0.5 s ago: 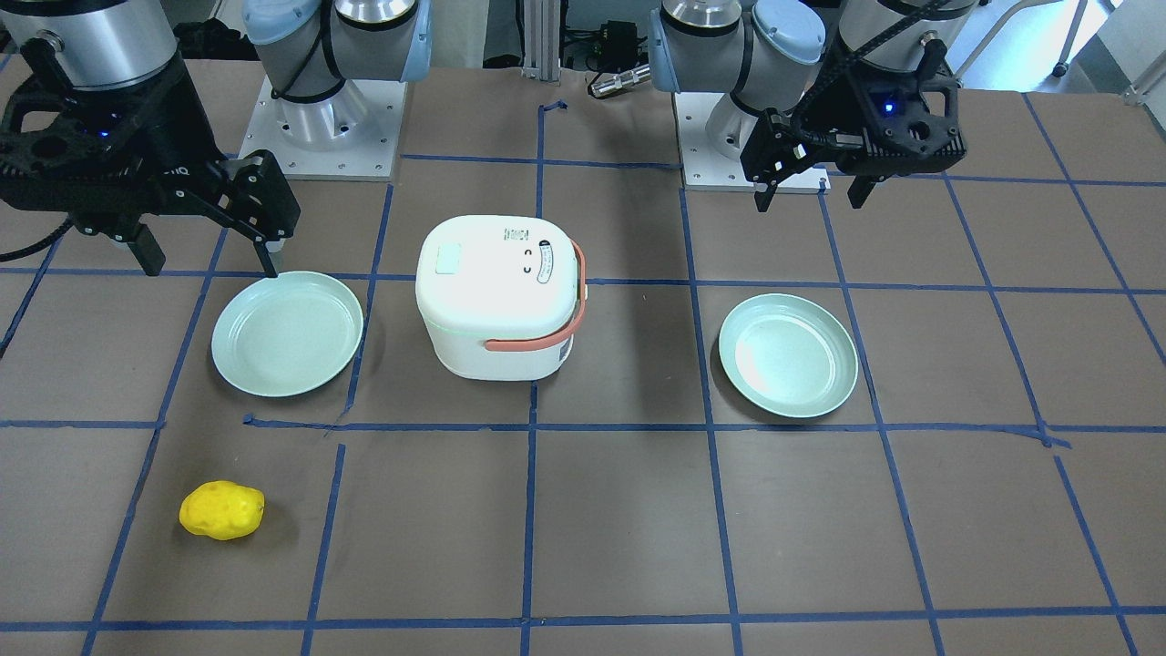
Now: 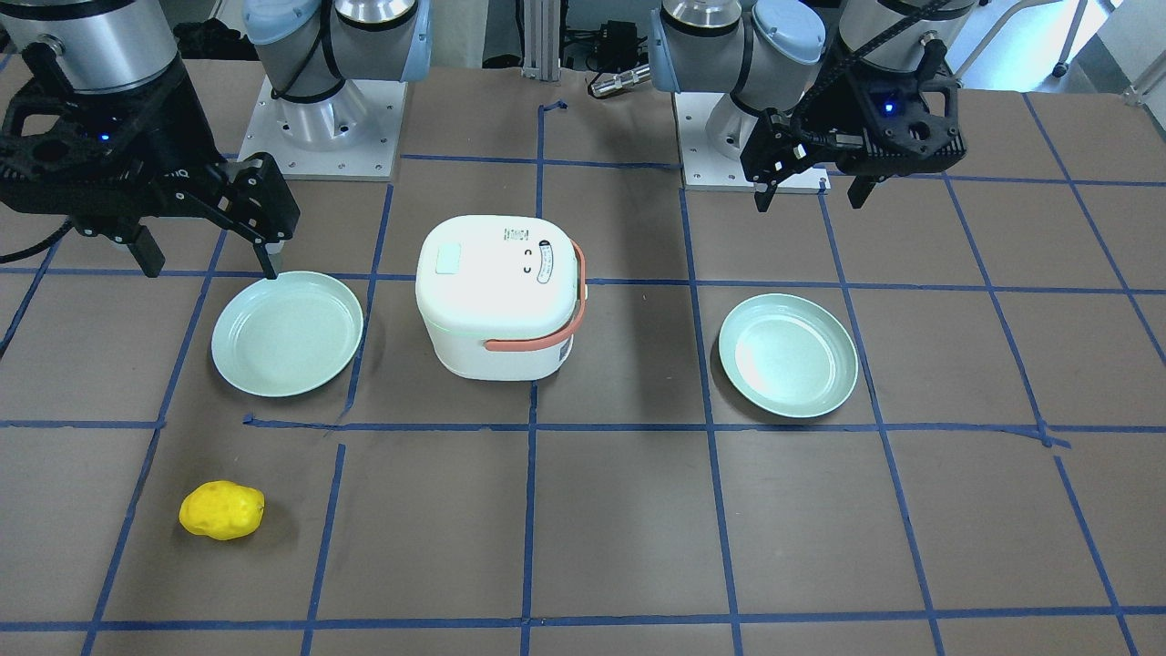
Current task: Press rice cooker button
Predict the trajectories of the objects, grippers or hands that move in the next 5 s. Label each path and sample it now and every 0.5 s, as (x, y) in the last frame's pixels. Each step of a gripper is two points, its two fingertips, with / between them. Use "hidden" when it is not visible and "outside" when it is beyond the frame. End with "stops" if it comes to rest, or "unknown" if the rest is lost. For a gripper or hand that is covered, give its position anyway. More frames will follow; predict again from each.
robot's right gripper: (270, 273)/(162, 269) (273, 271)/(165, 267) (276, 274)/(169, 270) (277, 275)/(170, 272) (292, 272)/(193, 269) (345, 252)/(320, 252) (393, 243)/(393, 243) (425, 259)/(425, 259) (441, 270)/(441, 270) (444, 275)/(439, 275) (431, 265)/(373, 261)

